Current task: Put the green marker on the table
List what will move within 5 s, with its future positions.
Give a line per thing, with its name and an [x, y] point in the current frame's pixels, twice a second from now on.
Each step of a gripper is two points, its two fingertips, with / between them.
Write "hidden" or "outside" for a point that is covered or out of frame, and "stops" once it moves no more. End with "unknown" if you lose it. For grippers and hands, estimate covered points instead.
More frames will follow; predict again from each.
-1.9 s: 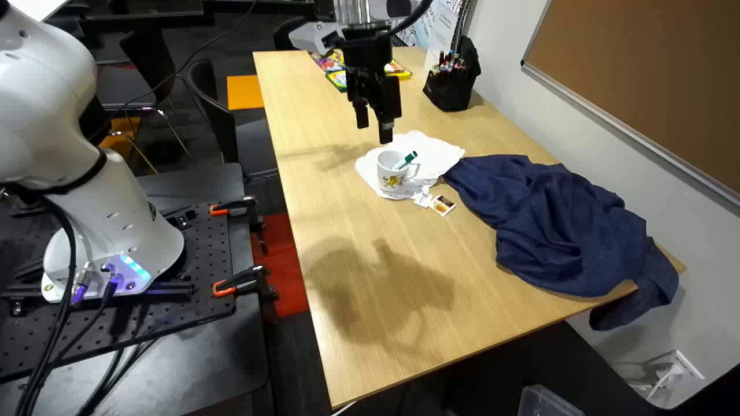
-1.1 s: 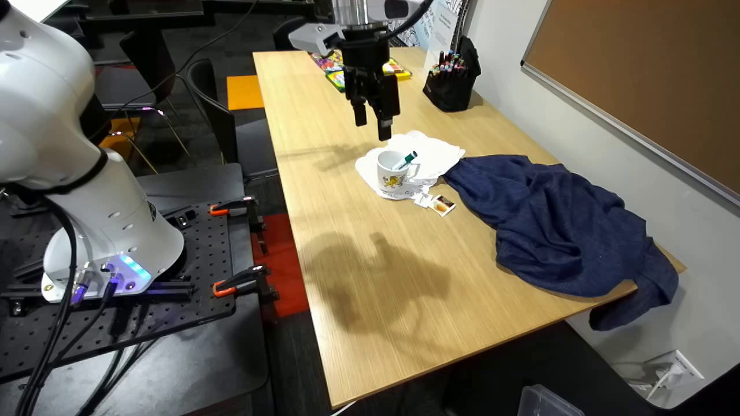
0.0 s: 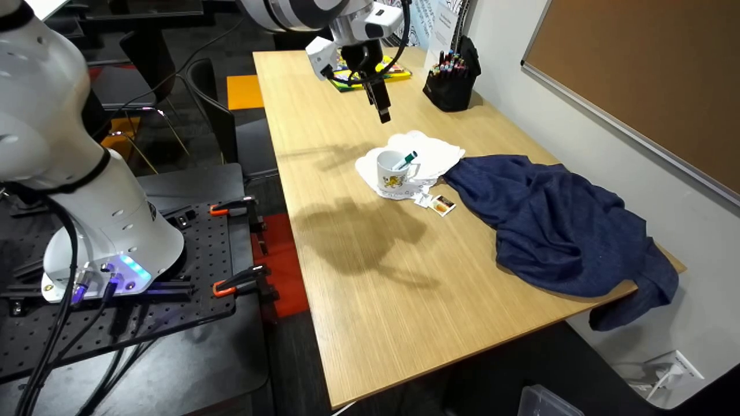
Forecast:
green marker: [399, 170] [399, 170] [399, 170] [399, 170] [399, 170] [399, 170] [399, 170] [399, 170] [399, 170] [398, 164] [402, 131]
gripper: [387, 120]/[375, 103] [384, 124]/[377, 109] [388, 139]/[381, 124] [392, 149]/[388, 137] [394, 156]/[392, 143] [393, 159]/[392, 149] [392, 165]/[391, 154] [397, 167]/[396, 157] [399, 166]/[398, 162] [398, 162]/[397, 158] [403, 130]/[401, 127]

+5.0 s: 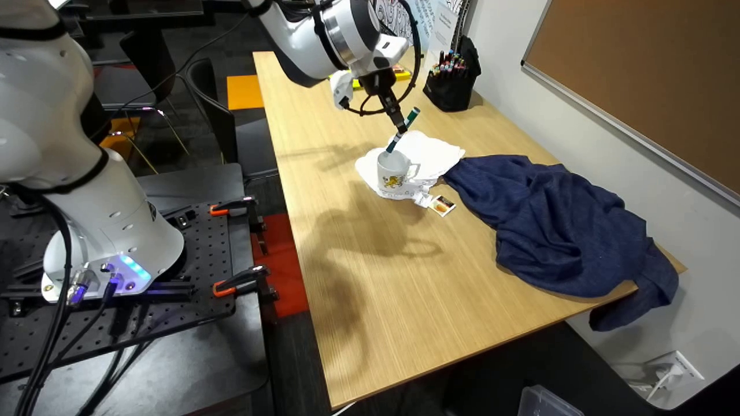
green marker: [402, 131] [408, 117] [410, 136] [412, 158] [411, 183] [401, 214] [396, 237] [390, 260] [386, 278] stops
gripper: [403, 130]/[401, 127] [409, 113]/[407, 110] [417, 130]/[415, 126] [423, 151]/[420, 147] [416, 184]/[411, 178] [406, 216]/[401, 209] [396, 248]/[391, 242] [392, 270]/[388, 263] [397, 279]/[387, 265] [412, 275]/[390, 246] [435, 227]/[407, 198]

